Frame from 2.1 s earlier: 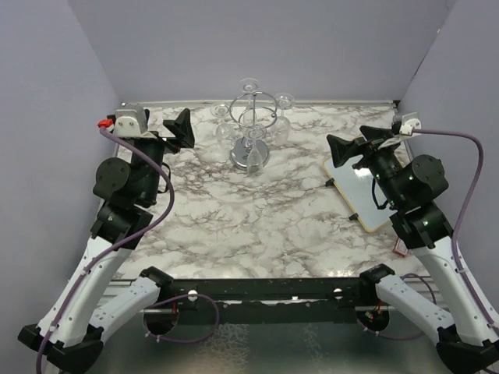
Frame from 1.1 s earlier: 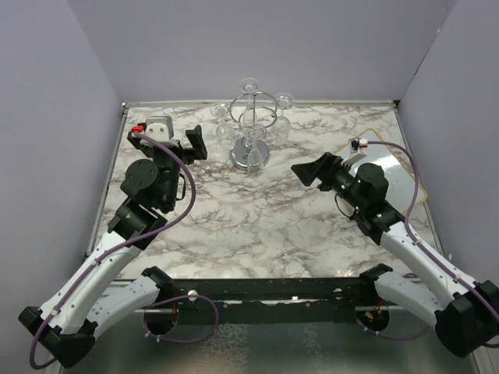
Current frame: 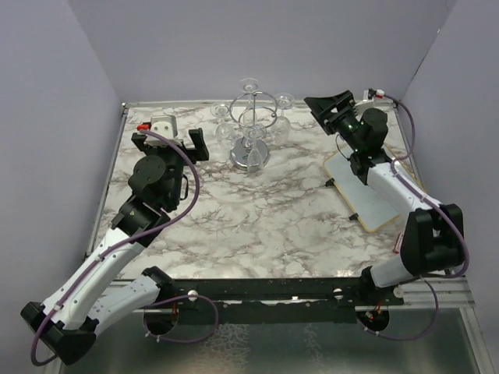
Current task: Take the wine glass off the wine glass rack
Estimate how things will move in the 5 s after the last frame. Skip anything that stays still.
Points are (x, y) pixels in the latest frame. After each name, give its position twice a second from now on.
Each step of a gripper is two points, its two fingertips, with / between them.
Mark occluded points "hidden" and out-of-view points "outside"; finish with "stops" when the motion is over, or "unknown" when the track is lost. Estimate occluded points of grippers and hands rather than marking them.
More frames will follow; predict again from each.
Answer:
clear wine glass: (281, 123) (281, 123) (281, 123) (281, 123) (281, 122) (292, 113) (300, 111) (306, 120) (310, 136) (296, 181) (276, 196)
robot's left gripper: (165, 130)/(200, 129) (168, 131)/(203, 130) (168, 131)/(203, 130) (169, 131)/(204, 131) (169, 132)/(204, 131) (169, 131)/(204, 130) (170, 131)/(204, 130) (170, 131)/(205, 130) (175, 132)/(209, 132) (185, 137)/(218, 138) (199, 159)/(229, 160)
robot's right gripper: (305, 101)/(311, 112) (290, 102)/(293, 110) (289, 101)/(291, 104) (290, 101)/(290, 103) (292, 101)/(292, 102) (295, 97)/(296, 98) (300, 93)/(301, 94) (324, 95)/(324, 96) (318, 128)/(319, 128) (297, 198)/(298, 197) (289, 221)/(289, 219)

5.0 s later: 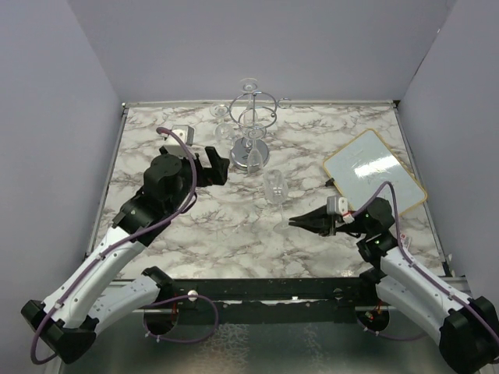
clear wine glass: (277, 196) (265, 202) (257, 209) (236, 209) (233, 201) (235, 198) (233, 200) (233, 198) (232, 198) (228, 200) (221, 201)
robot's left gripper: (199, 158)/(228, 160) (220, 173)/(245, 171) (212, 180)/(235, 175) (205, 183)/(222, 175) (203, 187)/(217, 177) (206, 190)/(218, 182) (200, 183)/(214, 174) (201, 184)/(215, 176) (206, 186)/(216, 181) (204, 192)/(212, 190) (202, 193)/(209, 192)
robot's right gripper: (290, 220)/(290, 219) (281, 235)/(281, 234) (274, 238)/(274, 236) (257, 241)/(257, 239) (256, 235)/(255, 234) (256, 232)/(255, 231) (256, 235)/(256, 234) (256, 232)/(255, 231) (254, 230)/(253, 229) (253, 228)/(252, 227) (246, 224)/(245, 223)

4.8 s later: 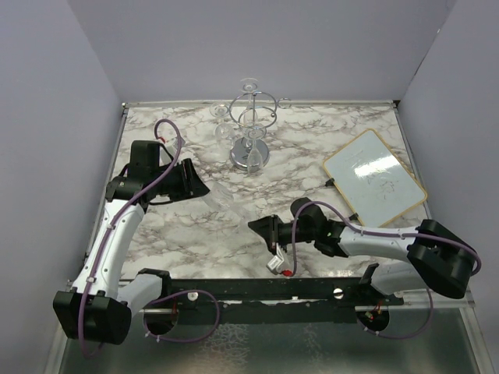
clear wine glass: (224, 201) (218, 200) (207, 196) (190, 181) (175, 149) (154, 148) (146, 146) (140, 142) (140, 139) stops
robot's left gripper: (202, 194)/(211, 192) (202, 193)/(205, 192) (194, 194)/(196, 193) (171, 179)/(173, 178) (154, 143)/(156, 142) (133, 140)/(135, 139) (127, 141)/(133, 139) (113, 135)/(134, 127) (101, 119)/(126, 108) (163, 140)/(186, 135) (180, 160)/(201, 158)
robot's right gripper: (248, 226)/(248, 225) (245, 223)/(244, 222) (244, 219)/(232, 208) (245, 222)/(238, 200) (258, 183)/(283, 164) (291, 169)/(317, 162) (291, 174)/(315, 167) (292, 168)/(317, 161) (289, 171)/(312, 165) (278, 166)/(296, 169) (261, 155)/(267, 167)

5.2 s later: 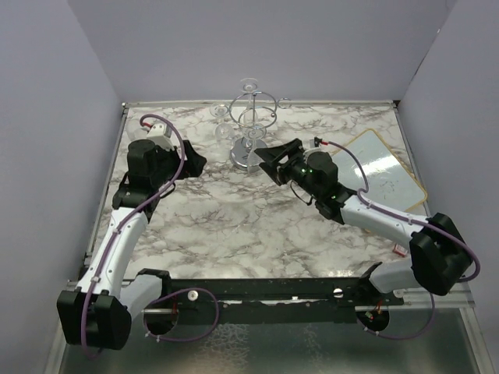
robot's right gripper: (257, 150)/(262, 163) (257, 133)/(259, 144) (256, 135)/(256, 142) (256, 134)/(256, 137) (257, 135)/(257, 137) stops

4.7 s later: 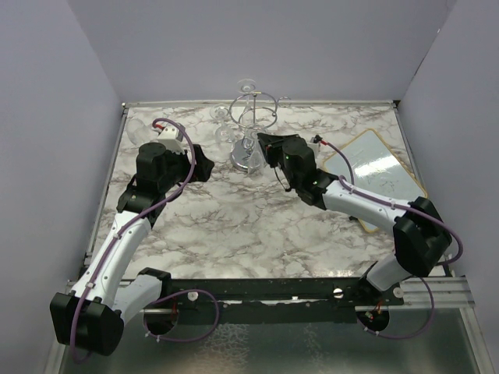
clear champagne flute: (257, 152) (257, 153) (259, 153) (261, 153) (266, 163) (268, 174) (265, 182) (260, 182) (255, 186) (245, 188) (240, 180)
robot's left gripper: (190, 161)/(213, 162) (190, 161)/(213, 162) (191, 161)/(214, 163) (191, 161)/(214, 163) (191, 162)/(214, 163) (204, 168)/(224, 168) (231, 171)/(243, 167) (249, 178)/(255, 176) (254, 182)/(255, 182) (246, 198)/(246, 199) (240, 204)/(241, 205)
robot's right gripper: (260, 134)/(261, 138) (260, 135)/(260, 136) (265, 135)/(265, 136) (267, 140)/(267, 141) (272, 149)/(272, 150) (274, 169)/(274, 170) (269, 177)/(269, 178) (262, 181)/(263, 182) (262, 186)/(262, 186) (253, 202)/(261, 193) (252, 219)/(252, 207)

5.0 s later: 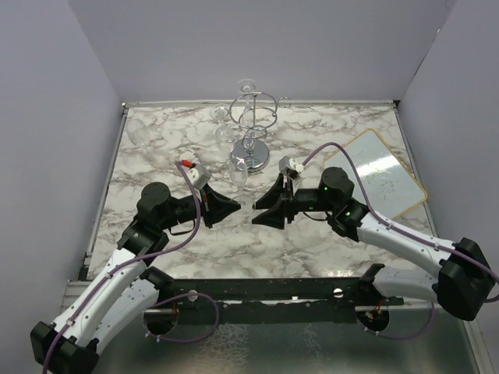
clear champagne flute: (239, 180) (233, 177) (229, 179) (233, 187) (239, 190) (236, 188) (231, 187) (224, 189) (209, 184) (155, 176) (138, 164)
robot's left gripper: (240, 204)/(241, 205) (238, 203)/(238, 204) (229, 191)/(241, 209) (217, 169)/(238, 173) (199, 165)/(221, 162) (204, 170)/(219, 168) (205, 176)/(215, 176) (205, 180)/(208, 180) (195, 179)/(196, 179) (150, 162)/(151, 162) (121, 158)/(121, 158)
robot's right gripper: (252, 219)/(252, 207) (243, 208)/(243, 206) (243, 212)/(243, 210) (256, 229)/(256, 227) (263, 219)/(263, 218) (259, 207)/(259, 206) (255, 202)/(255, 201) (251, 201)/(251, 200) (253, 207)/(247, 195) (254, 195)/(259, 168) (250, 182)/(263, 152)

